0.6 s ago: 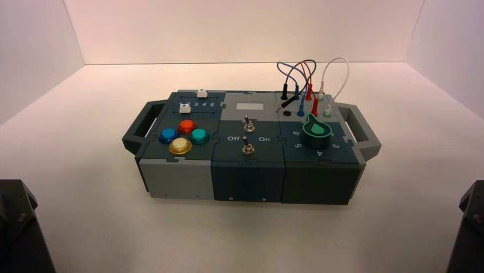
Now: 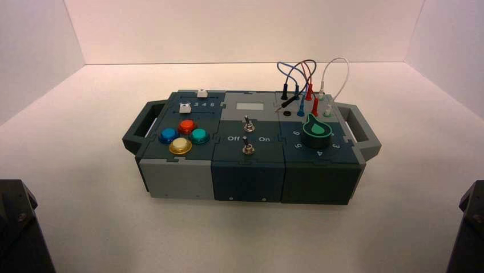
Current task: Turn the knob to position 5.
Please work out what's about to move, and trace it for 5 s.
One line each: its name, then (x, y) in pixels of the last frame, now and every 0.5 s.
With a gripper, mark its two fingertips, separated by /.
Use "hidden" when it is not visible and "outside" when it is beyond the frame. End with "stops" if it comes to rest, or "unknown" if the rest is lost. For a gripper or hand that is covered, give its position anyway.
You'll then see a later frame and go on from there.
robot's left gripper: outside outside (136, 21)/(136, 21) (165, 62)/(165, 62) (179, 73)/(179, 73) (183, 76)/(183, 76) (186, 79)/(186, 79) (185, 83)/(185, 83) (187, 87)/(187, 87) (185, 90)/(185, 90) (184, 92)/(184, 92)
robot's right gripper: outside (397, 4)/(398, 4) (338, 84)/(338, 84) (335, 102)/(335, 102) (328, 108)/(328, 108) (319, 113)/(320, 113) (309, 110)/(309, 110) (305, 117)/(305, 117) (299, 120)/(299, 120) (290, 126)/(290, 126) (289, 126)/(290, 126)

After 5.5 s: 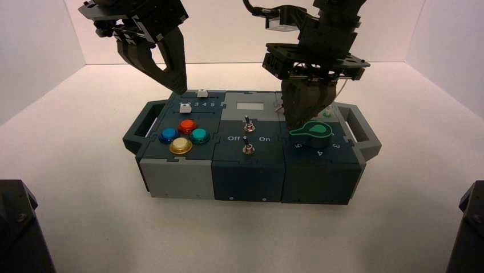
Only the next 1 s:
robot's right gripper: (289, 127)/(290, 127) (289, 123)/(289, 123) (292, 94)/(292, 94)

